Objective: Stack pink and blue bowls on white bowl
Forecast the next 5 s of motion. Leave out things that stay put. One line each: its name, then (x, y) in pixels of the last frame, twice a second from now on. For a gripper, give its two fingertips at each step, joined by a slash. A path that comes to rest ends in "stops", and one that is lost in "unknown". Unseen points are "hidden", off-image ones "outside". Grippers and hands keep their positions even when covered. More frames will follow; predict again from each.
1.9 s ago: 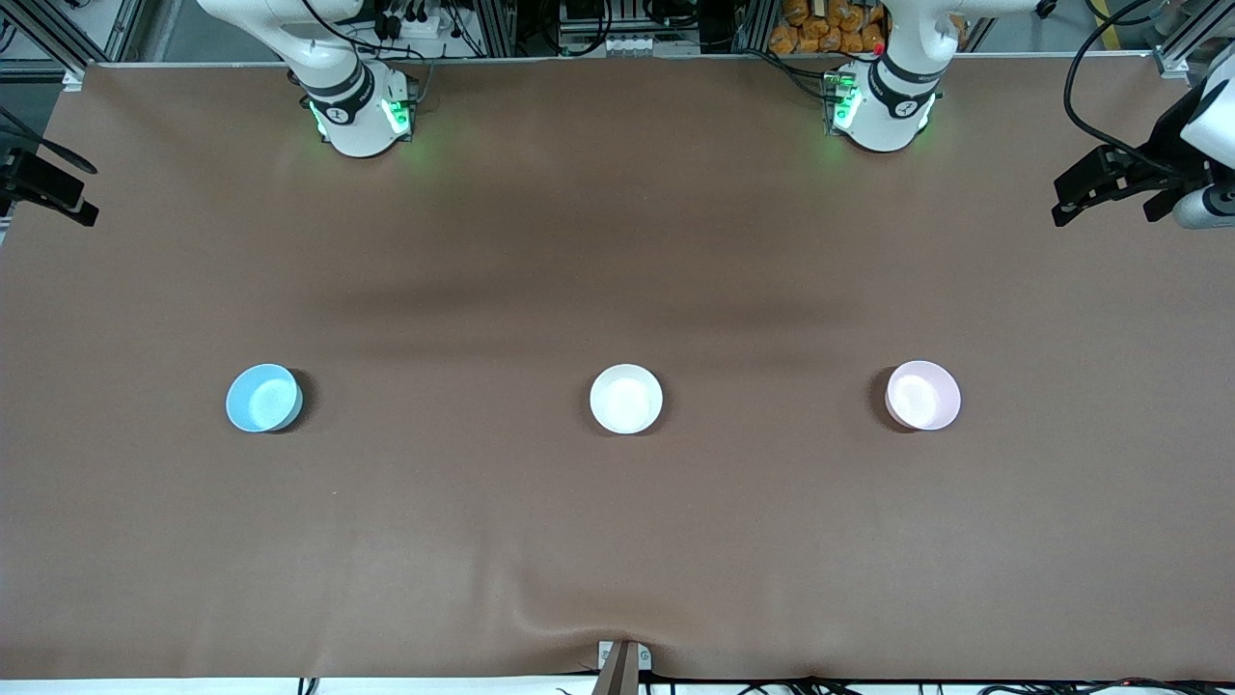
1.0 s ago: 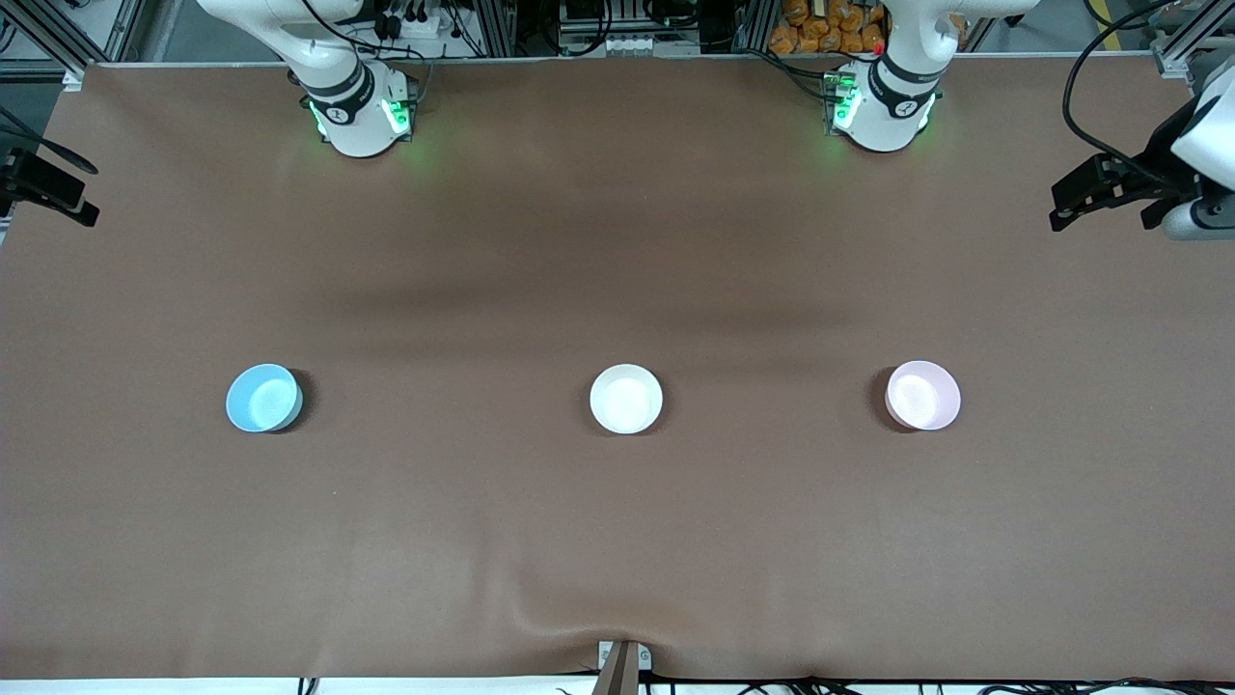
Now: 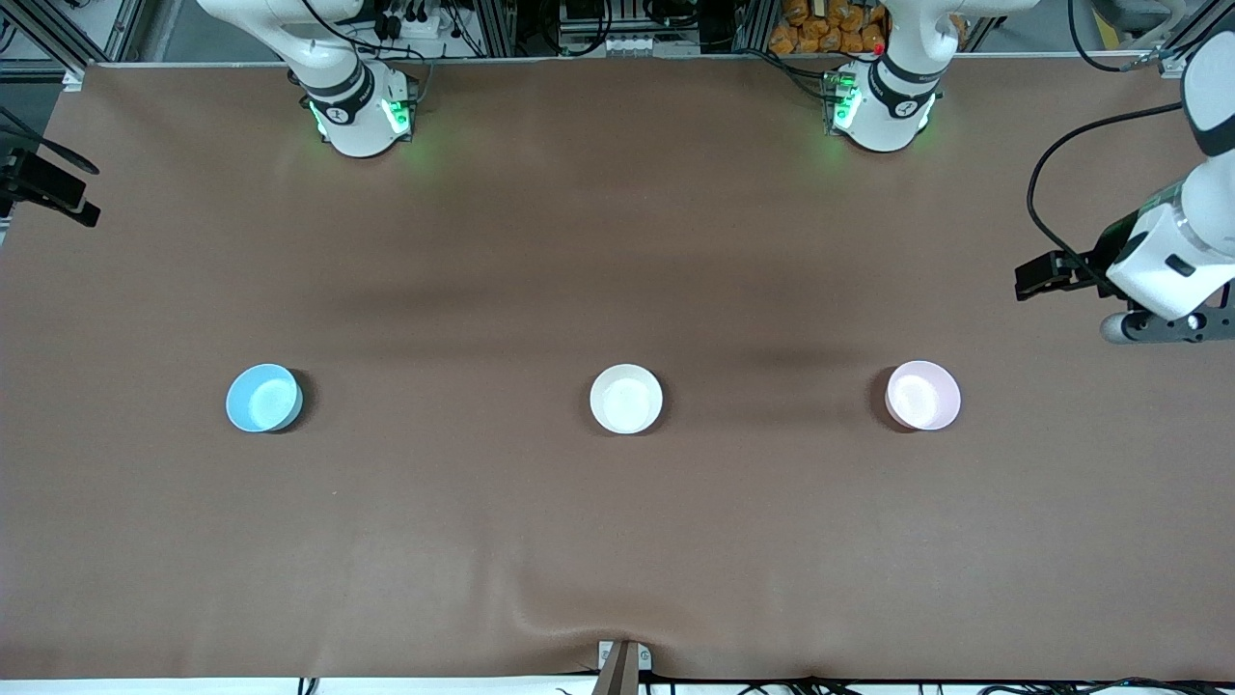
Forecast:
pink bowl: (922, 396) (922, 396) (922, 396) (922, 396) (922, 396) (922, 396) (922, 396) (920, 394) (892, 373) (841, 356) (738, 343)
robot's left gripper: (1021, 294)/(1096, 290) (1000, 343)/(1068, 338) (976, 378)/(1035, 370) (960, 388)/(1009, 379) (948, 389)/(984, 381) (942, 388)/(971, 381) (944, 387)/(955, 383) (948, 387)/(950, 387) (939, 366)/(941, 365) (870, 345)/(871, 345) (772, 327)/(773, 327)
robot's right gripper: (13, 210)/(94, 219) (13, 210)/(95, 219) (13, 211)/(95, 219) (13, 211)/(94, 219) (13, 211)/(94, 219) (13, 211)/(94, 219) (22, 213)/(103, 220) (26, 215)/(107, 222) (26, 215)/(107, 222) (25, 220)/(106, 227) (39, 244)/(114, 254)

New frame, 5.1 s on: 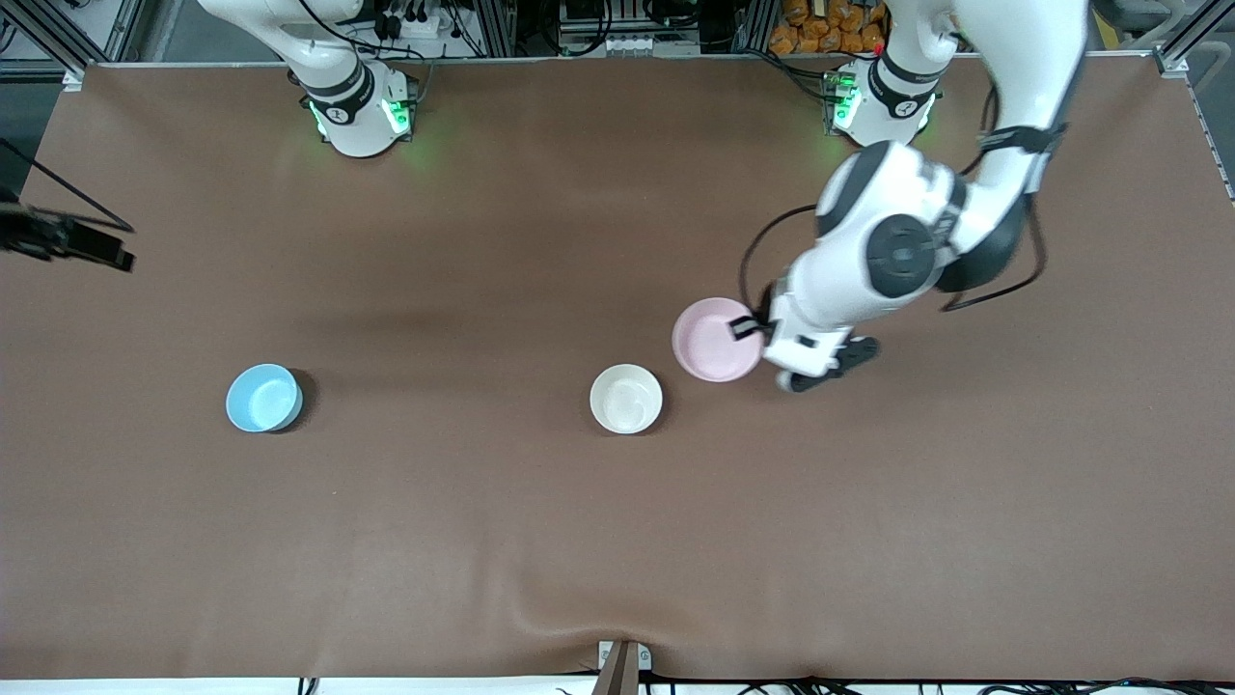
pink bowl: (718, 340) (649, 372) (635, 382) (624, 390) stops
blue bowl: (264, 398) (264, 398) (264, 398) (264, 398) (264, 398) (266, 395) (271, 388) (310, 388) (425, 388) (531, 375) (591, 368)
robot's left gripper: (750, 324)/(751, 324) (673, 354)/(675, 354) (642, 363)/(643, 362) (648, 368)/(649, 368) (643, 374)/(658, 364) (645, 388)/(686, 359) (766, 371)/(816, 335) (882, 322)/(946, 296) (951, 300)/(1018, 276) (987, 290)/(1058, 272) (979, 266)/(1053, 250)
robot's right gripper: (57, 255)/(130, 264) (135, 332)/(199, 339) (209, 395)/(262, 398) (208, 396)/(256, 394) (213, 382)/(258, 376) (226, 386)/(262, 381) (246, 384)/(248, 384) (259, 399)/(260, 399) (367, 417)/(368, 417) (508, 378)/(510, 378) (567, 367)/(569, 367)

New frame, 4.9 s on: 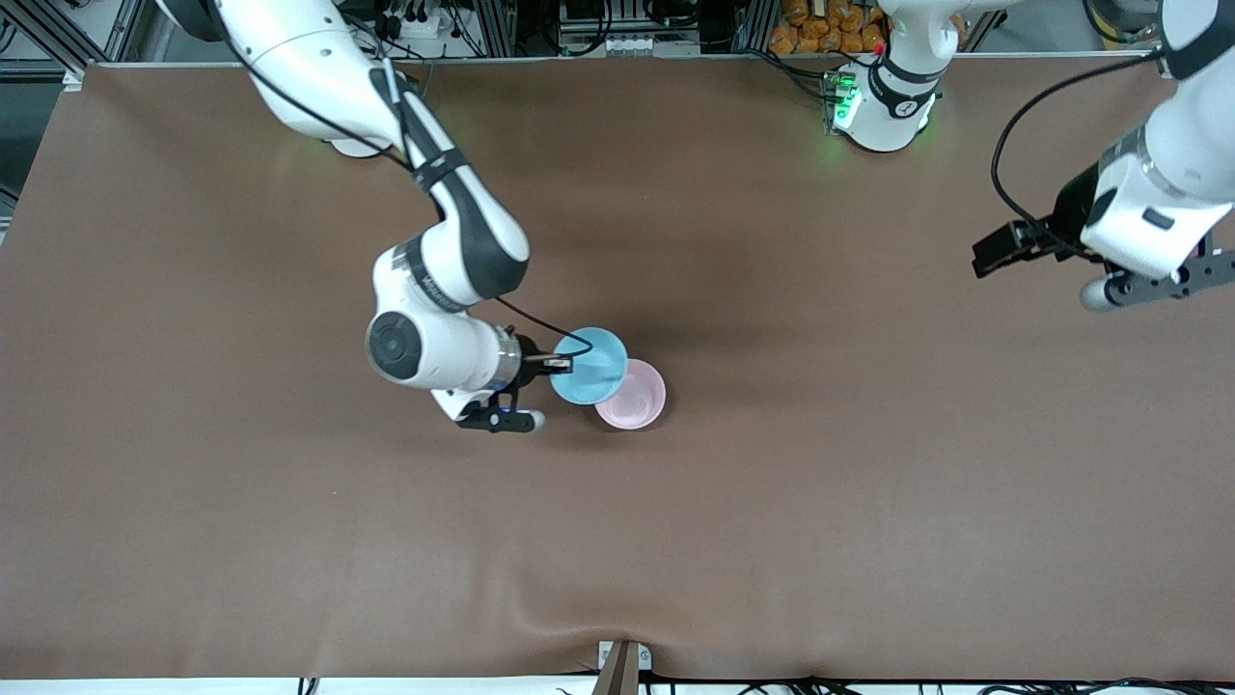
blue bowl: (589, 367) (609, 378) (618, 378) (627, 380) (627, 384) stops
robot's left gripper: (980, 270)/(1053, 254) (983, 260)/(1058, 247) (1015, 267)/(1095, 261) (1014, 252)/(1095, 248) (1020, 253)/(1101, 248) (1036, 256)/(1116, 247) (1046, 255)/(1125, 244) (1046, 252)/(1125, 241) (1048, 242)/(1127, 231) stops
robot's right gripper: (561, 367)/(563, 367) (578, 380)/(579, 380) (588, 377)/(589, 377) (597, 378)/(598, 378) (598, 382)/(599, 382) (597, 383)/(599, 383) (587, 384)/(601, 386) (568, 385)/(617, 390) (476, 384)/(535, 380) (244, 399)/(301, 387) (15, 259)/(97, 253)

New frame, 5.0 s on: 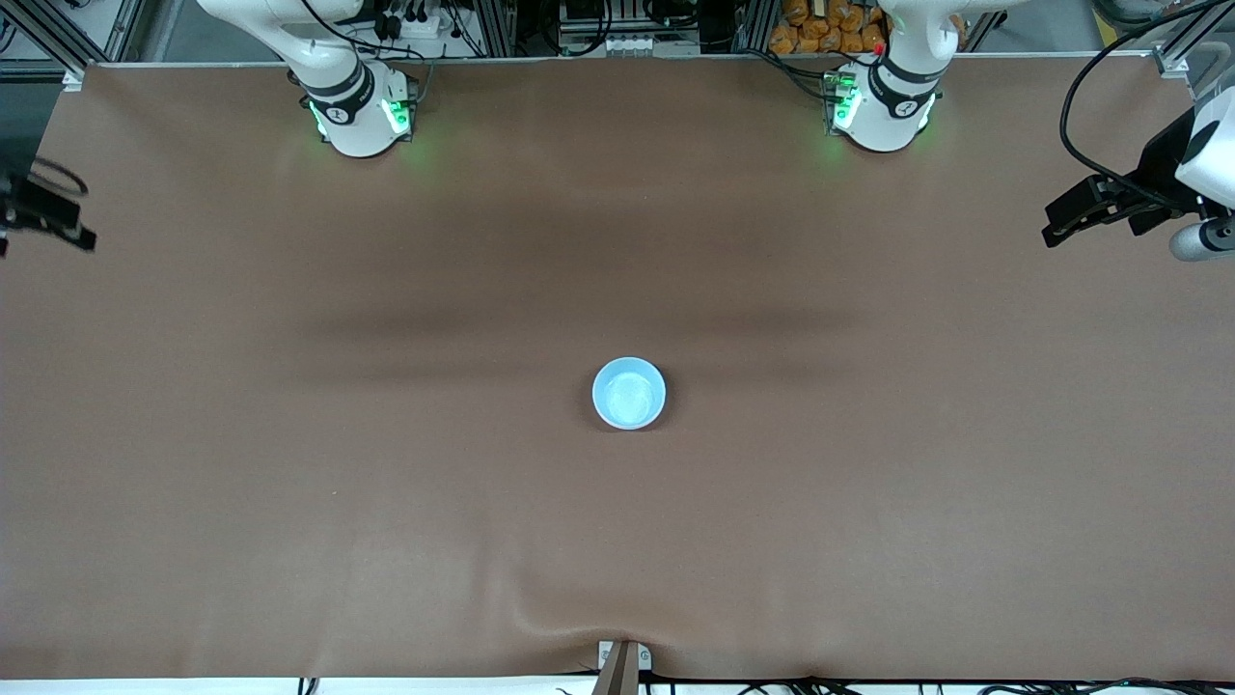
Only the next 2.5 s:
robot's right gripper: (12, 254)/(94, 248) (57, 248)/(135, 245) (58, 235)/(136, 231) (39, 233)/(120, 230) stops

